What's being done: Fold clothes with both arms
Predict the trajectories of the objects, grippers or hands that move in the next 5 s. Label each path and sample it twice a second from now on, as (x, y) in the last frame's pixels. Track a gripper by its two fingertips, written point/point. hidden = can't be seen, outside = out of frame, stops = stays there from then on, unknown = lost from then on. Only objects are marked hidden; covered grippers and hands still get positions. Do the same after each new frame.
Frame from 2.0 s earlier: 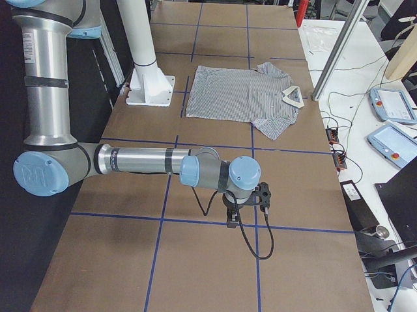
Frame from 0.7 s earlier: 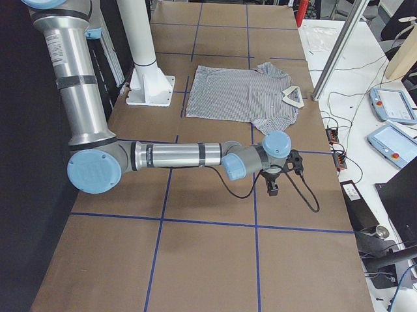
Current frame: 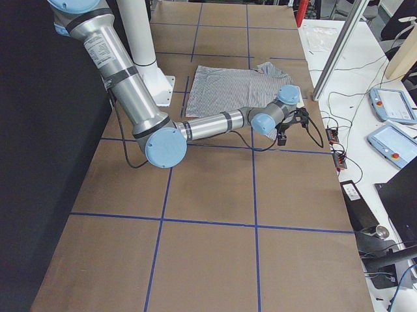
robot's left gripper: (262, 0)/(258, 6) (263, 1)/(259, 6) (263, 1)/(259, 6) (263, 1)/(259, 6) (263, 1)/(259, 6) (263, 1)/(259, 6) (263, 1)/(259, 6) (263, 1)/(259, 6) (263, 1)/(259, 6) (265, 1)/(260, 6) (267, 17)/(265, 21)
robot's right gripper: (276, 127)/(278, 142) (272, 126)/(273, 139) (272, 131)/(274, 143) (273, 133)/(275, 143) (274, 136)/(275, 142) (275, 135)/(275, 135) (275, 119)/(276, 120) (272, 101)/(272, 101) (274, 100)/(274, 100) (273, 97)/(275, 103) (273, 86)/(273, 98)

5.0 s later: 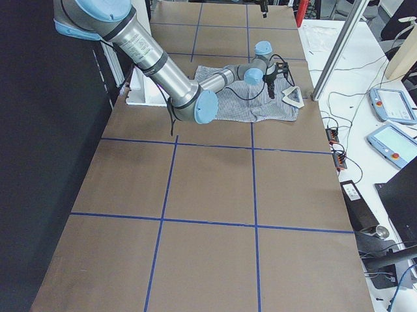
robot's left gripper: (267, 17)/(266, 22) (270, 39)/(271, 44) (269, 53)/(270, 59) (266, 58)/(267, 65) (267, 60)/(268, 67) (268, 61)/(269, 67) (269, 63)/(270, 67) (271, 65)/(271, 65) (275, 65)/(275, 65) (275, 68)/(275, 69) (277, 77)/(277, 77)

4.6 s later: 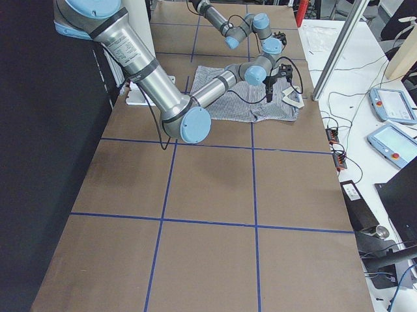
robot's left gripper: (275, 70)/(275, 71) (278, 78)/(278, 78) (279, 80)/(279, 80) (278, 78)/(280, 82) (271, 74)/(273, 79) (259, 54)/(259, 59) (251, 44)/(251, 49) stops
robot's right gripper: (268, 89)/(269, 102) (268, 88)/(268, 101) (267, 89)/(268, 103) (267, 91)/(268, 104) (263, 93)/(263, 106) (236, 96)/(234, 109) (200, 97)/(195, 108) (189, 103)/(183, 114) (192, 106)/(186, 117) stops

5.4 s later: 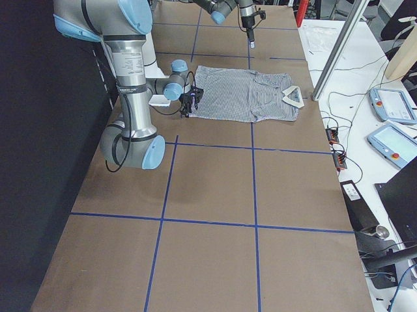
robot's left gripper: (251, 46)/(252, 50) (251, 46)/(253, 50) (239, 52)/(242, 57) (212, 60)/(217, 65) (202, 63)/(207, 69) (200, 64)/(204, 71) (200, 63)/(204, 70) (199, 64)/(202, 70) (197, 64)/(201, 70) (198, 66)/(200, 70) (198, 68)/(200, 70)
robot's right gripper: (191, 112)/(187, 118) (189, 114)/(189, 114) (191, 109)/(191, 109) (192, 105)/(192, 105) stops

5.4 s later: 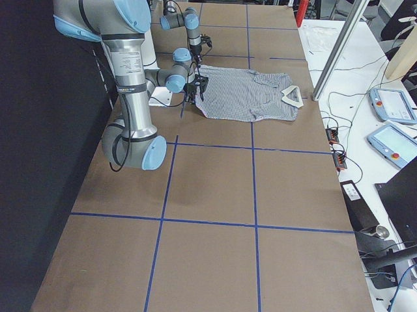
striped polo shirt: (245, 94) (241, 92) (236, 91) (229, 91) (231, 92) (238, 93) (241, 93) (244, 92) stops
robot's left gripper: (199, 68)/(199, 69) (197, 62)/(197, 63) (184, 59)/(184, 59) (177, 49)/(177, 50) (194, 49)/(194, 49) (221, 48)/(221, 48) (239, 54)/(239, 55) (251, 58)/(251, 58) (257, 61)/(257, 62) (258, 63)/(259, 63) (259, 63)/(260, 64)
robot's right gripper: (194, 104)/(194, 104) (192, 99)/(192, 99) (181, 93)/(181, 93) (175, 91)/(175, 91) (197, 87)/(197, 88) (225, 96)/(225, 97) (246, 101)/(246, 101) (262, 105)/(262, 105) (271, 108)/(271, 109) stops

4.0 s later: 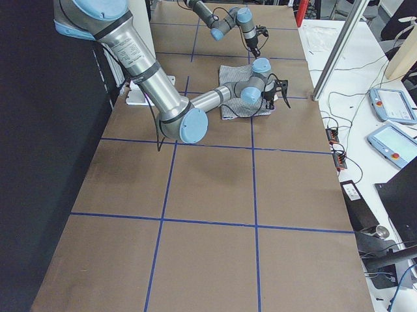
striped polo shirt: (246, 92) (247, 92) (247, 92) (247, 92) (248, 93) (248, 93) (248, 93) (246, 94) (244, 96) (232, 101) (218, 107)
robot's left gripper: (257, 62)/(257, 62) (259, 63)/(259, 63) (259, 63)/(260, 64) (260, 60)/(263, 63) (260, 54)/(265, 60) (259, 53)/(264, 58) (259, 53)/(263, 58) (259, 53)/(263, 58) (259, 53)/(263, 58) (257, 55)/(262, 59) (254, 57)/(258, 61)
robot's right gripper: (272, 109)/(272, 109) (275, 109)/(275, 109) (272, 108)/(272, 108) (270, 105)/(269, 111) (259, 102)/(258, 115) (238, 106)/(237, 120) (229, 109)/(228, 122) (228, 117)/(228, 118) (224, 119)/(224, 119) (193, 122)/(193, 122) (162, 120)/(162, 121)

